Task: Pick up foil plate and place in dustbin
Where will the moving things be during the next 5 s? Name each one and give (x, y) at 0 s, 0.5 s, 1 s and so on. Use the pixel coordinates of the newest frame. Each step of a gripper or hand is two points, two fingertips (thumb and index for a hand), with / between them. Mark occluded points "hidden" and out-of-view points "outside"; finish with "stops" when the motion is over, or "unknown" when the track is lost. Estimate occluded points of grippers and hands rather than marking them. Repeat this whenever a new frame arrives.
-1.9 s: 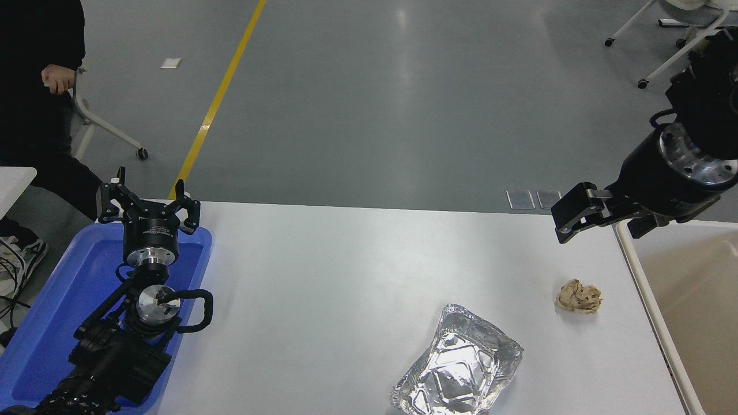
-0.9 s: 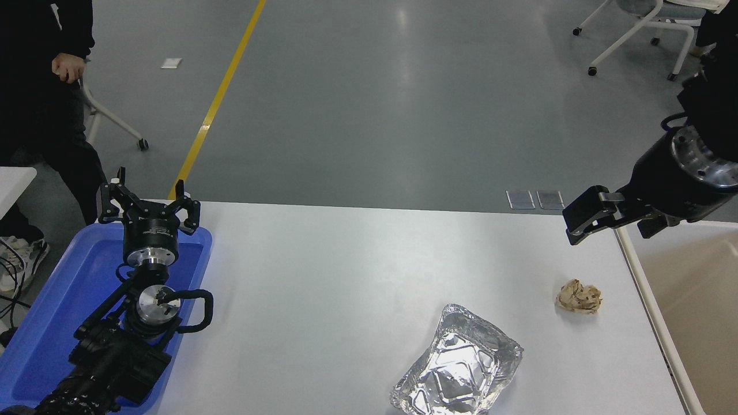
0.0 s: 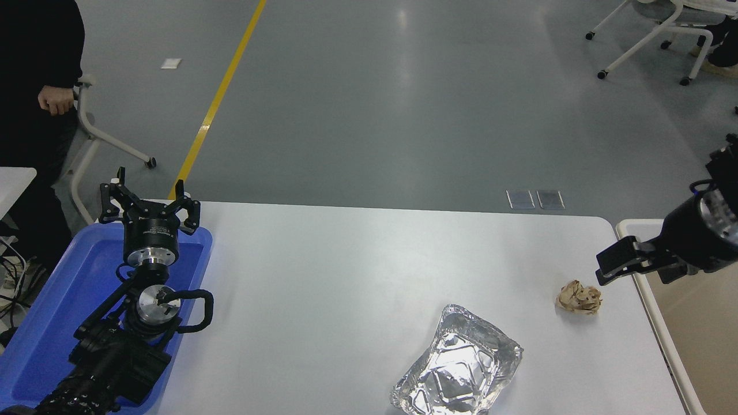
silver foil plate: (458, 368) (458, 368) (458, 368) (458, 368) (458, 368) (458, 368) (458, 368) (460, 370) (466, 380) (479, 367) (502, 336)
bystander's hand: (69, 105)/(61, 114) (63, 117)/(57, 128) (56, 119)/(48, 129) (31, 128)/(25, 137) (17, 134)/(11, 143) (15, 134)/(9, 144) (14, 134)/(8, 144) (14, 134)/(8, 144) (14, 134)/(8, 144) (14, 134)/(8, 144) (20, 140)/(9, 150)
robot's right gripper: (604, 277)/(663, 276) (572, 302)/(625, 310) (512, 336)/(562, 352) (493, 373)/(543, 387) (494, 373)/(542, 387) (485, 373)/(533, 388) (486, 382)/(517, 392) (503, 396)/(503, 396) (505, 393)/(505, 393) (513, 372)/(513, 372) (532, 336)/(532, 336)

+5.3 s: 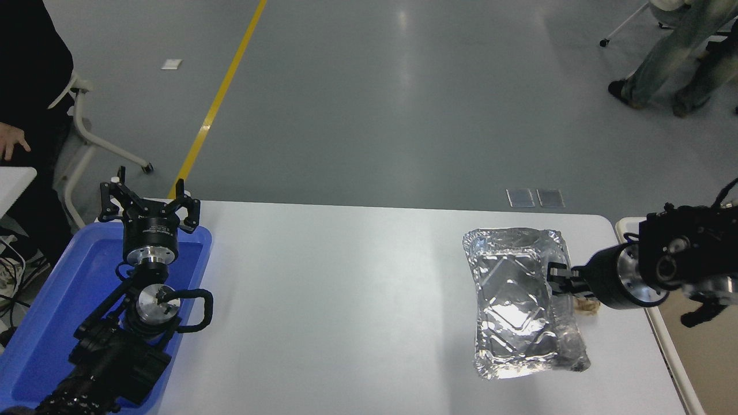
silver foil plate: (524, 302) (564, 236) (586, 195) (662, 129) (722, 74) hidden hidden (729, 218) (713, 298) (700, 329) hidden
bystander's hand: (29, 150)/(9, 159) (15, 165)/(2, 167) (12, 165)/(1, 168) (14, 165)/(1, 168) (14, 165)/(1, 168) stops
robot's right gripper: (560, 291)/(560, 291) (603, 216)/(603, 216) (633, 170)/(633, 170) (709, 104)/(709, 104) outside outside outside outside outside outside outside

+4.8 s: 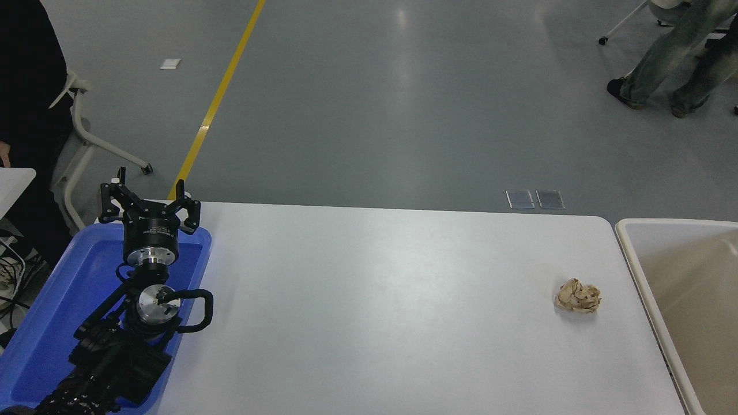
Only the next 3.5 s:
robot's right gripper: outside outside (703, 164)/(708, 212) (647, 128)/(678, 168) (576, 148)/(625, 169) (539, 186)/(593, 197) (516, 226)/(575, 227) (522, 243)/(585, 239)

